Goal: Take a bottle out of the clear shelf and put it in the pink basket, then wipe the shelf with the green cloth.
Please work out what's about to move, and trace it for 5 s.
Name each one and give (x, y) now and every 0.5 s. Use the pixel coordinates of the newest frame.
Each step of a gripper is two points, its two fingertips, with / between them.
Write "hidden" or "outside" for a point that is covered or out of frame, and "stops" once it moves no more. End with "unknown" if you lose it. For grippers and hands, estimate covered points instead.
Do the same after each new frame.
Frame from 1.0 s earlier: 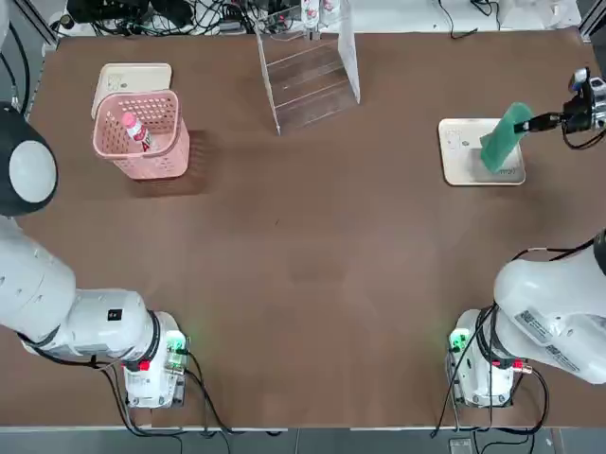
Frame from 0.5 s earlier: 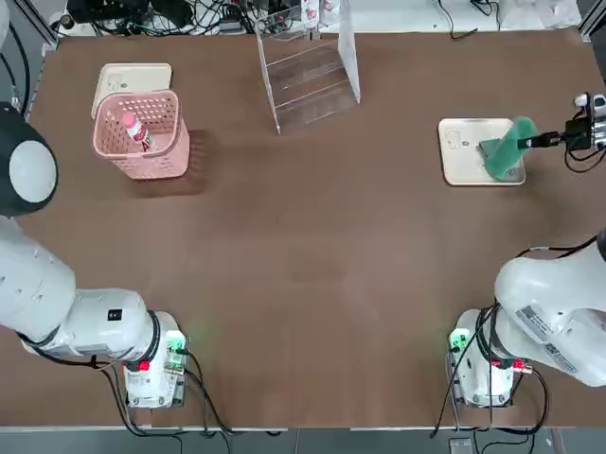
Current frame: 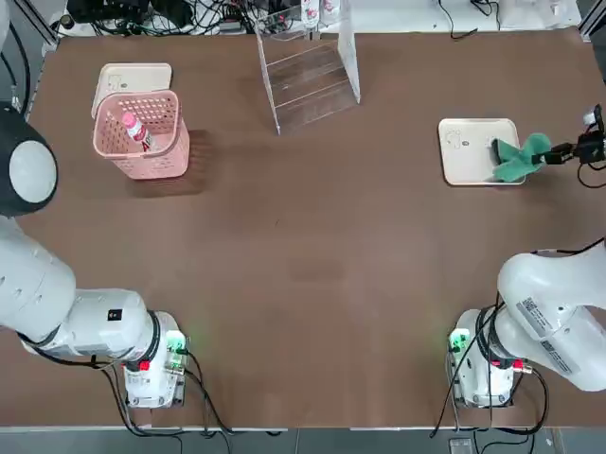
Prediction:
right gripper: (532, 161)/(532, 157) (529, 157)/(529, 153) (524, 154)/(524, 151) (525, 151)/(527, 145) (543, 139)/(550, 126) (536, 106)/(549, 94) (508, 65)/(527, 58) (493, 32)/(521, 30) (498, 14)/(537, 11) outside outside

